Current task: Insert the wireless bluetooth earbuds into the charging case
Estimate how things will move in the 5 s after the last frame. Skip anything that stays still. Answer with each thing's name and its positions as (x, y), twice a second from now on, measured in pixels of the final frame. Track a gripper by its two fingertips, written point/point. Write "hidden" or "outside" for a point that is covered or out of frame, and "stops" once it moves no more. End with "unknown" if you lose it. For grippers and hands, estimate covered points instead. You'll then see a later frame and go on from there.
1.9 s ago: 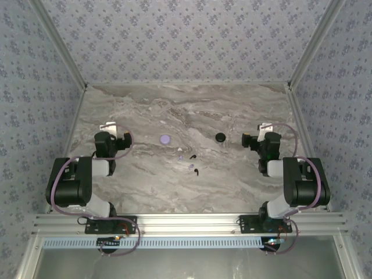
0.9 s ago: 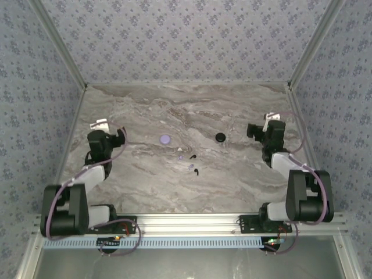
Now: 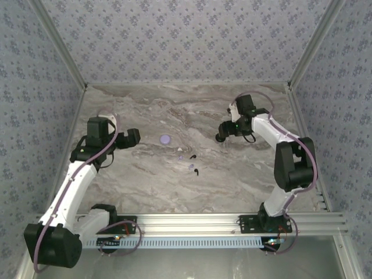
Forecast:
black round charging case: (220, 137) (220, 137) (220, 137) (220, 137) (214, 138) (204, 136) (199, 135) stops
robot's left gripper: (116, 137)/(136, 133) (116, 139)/(136, 135) (116, 140)/(136, 137) (116, 140)/(136, 137) (116, 140)/(136, 137) (116, 140)/(136, 137) (119, 140)/(138, 136) (153, 131)/(170, 128) (178, 125)/(186, 123) (185, 129)/(192, 127) (189, 132)/(194, 130)
robot's right gripper: (222, 133)/(236, 132) (216, 138)/(230, 135) (216, 139)/(227, 136) (216, 139)/(225, 138) (208, 139)/(217, 139) (197, 135)/(206, 137) (192, 135)/(204, 137) (200, 127)/(211, 130) (202, 136)/(209, 138) (201, 135)/(205, 136) (201, 136)/(205, 137)

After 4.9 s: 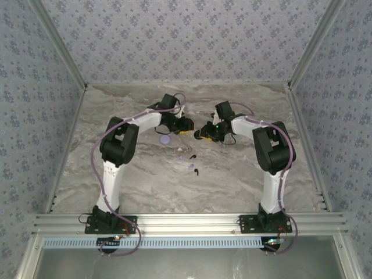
black round charging case: (199, 135) (199, 135) (199, 134) (199, 134) (199, 134) (192, 135) (185, 124) stops
robot's left gripper: (188, 131)/(194, 130) (192, 133)/(198, 131) (194, 134)/(198, 132) (195, 134)/(200, 132) (197, 134)/(199, 133) (189, 135)/(191, 134) (181, 124)/(183, 124) (179, 123)/(181, 123) (181, 124)/(183, 125) stops
robot's right gripper: (201, 136)/(205, 138) (201, 135)/(204, 137) (202, 134)/(204, 136) (202, 134)/(205, 135) (203, 134)/(205, 136) (206, 128)/(211, 130) (204, 120)/(211, 121) (193, 126)/(199, 124) (188, 123)/(192, 120) (187, 124)/(190, 122) (188, 123)/(189, 122)

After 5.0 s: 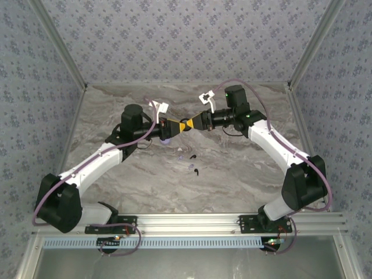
black round charging case: (185, 125) (185, 125) (185, 124) (186, 126) (187, 127) (188, 130) (190, 132) (191, 133) (192, 132) (185, 132) (176, 135)
robot's left gripper: (182, 125)/(184, 126) (183, 126)/(185, 127) (184, 125)/(187, 127) (185, 127)/(187, 127) (186, 131)/(187, 133) (189, 131)/(190, 134) (190, 133)/(191, 136) (191, 136)/(192, 139) (191, 134)/(192, 137) (185, 133)/(187, 135) (173, 137)/(175, 139)
robot's right gripper: (188, 123)/(189, 122) (187, 123)/(189, 122) (187, 123)/(189, 122) (187, 123)/(190, 121) (195, 123)/(203, 119) (192, 136)/(200, 130) (193, 135)/(202, 128) (196, 131)/(205, 125) (196, 130)/(206, 124) (203, 128)/(214, 123) (200, 150)/(210, 148)

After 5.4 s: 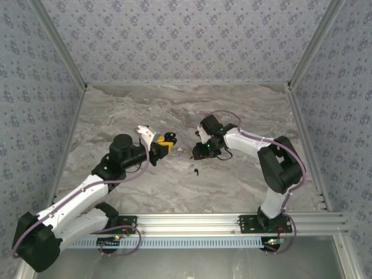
robot's right gripper: (196, 157)/(202, 156) (192, 156)/(195, 155) (191, 156)/(194, 155) (196, 154)/(199, 153) (195, 155)/(197, 154) (197, 155)/(199, 155) (200, 153)/(202, 153) (198, 151)/(207, 150) (198, 152)/(209, 152) (198, 152)/(208, 152) (203, 152)/(208, 152)

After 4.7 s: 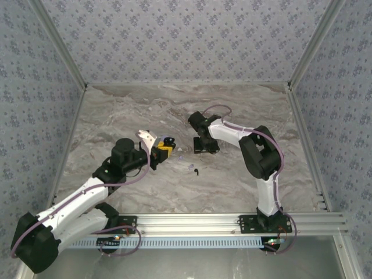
black round charging case: (169, 144) (169, 144) (169, 144) (169, 144) (169, 144) (169, 144) (169, 144) (169, 144) (174, 143) (179, 143) (182, 142)
black earbud: hidden hidden (206, 150) (206, 150) (206, 150) (206, 150) (206, 150) (206, 150) (208, 148) (206, 146) (206, 141)
robot's left gripper: (168, 146)/(170, 148) (168, 146)/(170, 148) (168, 146)/(170, 148) (168, 146)/(170, 148) (168, 146)/(170, 148) (168, 146)/(170, 148) (168, 146)/(170, 148) (168, 146)/(170, 148) (172, 145)/(174, 147) (177, 145)/(179, 146) (181, 145)/(183, 145)
robot's right gripper: (199, 152)/(208, 152) (204, 153)/(208, 152) (200, 151)/(209, 150) (201, 146)/(208, 145) (202, 149)/(209, 148) (202, 149)/(209, 148) (204, 149)/(209, 148) (205, 148)/(209, 148) (206, 146)/(210, 146) (205, 142)/(208, 143) (205, 138)/(208, 138)

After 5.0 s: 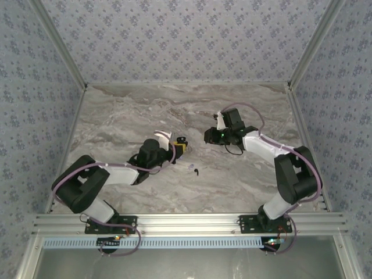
black round charging case: (182, 142) (185, 140) (191, 138) (194, 135) stops
black earbud: (206, 141) hidden hidden hidden hidden hidden hidden hidden hidden (194, 135) (194, 135)
robot's left gripper: (181, 145)/(183, 145) (185, 142)/(187, 143) (191, 140)/(193, 141) (194, 137)/(196, 139) (194, 137)/(196, 139) (196, 137)/(198, 138) (196, 136)/(198, 137) (196, 137)/(198, 139) stops
robot's right gripper: (205, 137)/(208, 138) (203, 130)/(205, 130) (198, 128)/(201, 128) (196, 129)/(199, 129) (195, 130)/(198, 130) (195, 130)/(198, 130) (195, 130)/(198, 130) (195, 133)/(199, 132) (194, 133)/(200, 133) (194, 135)/(202, 133) (197, 135)/(203, 134)

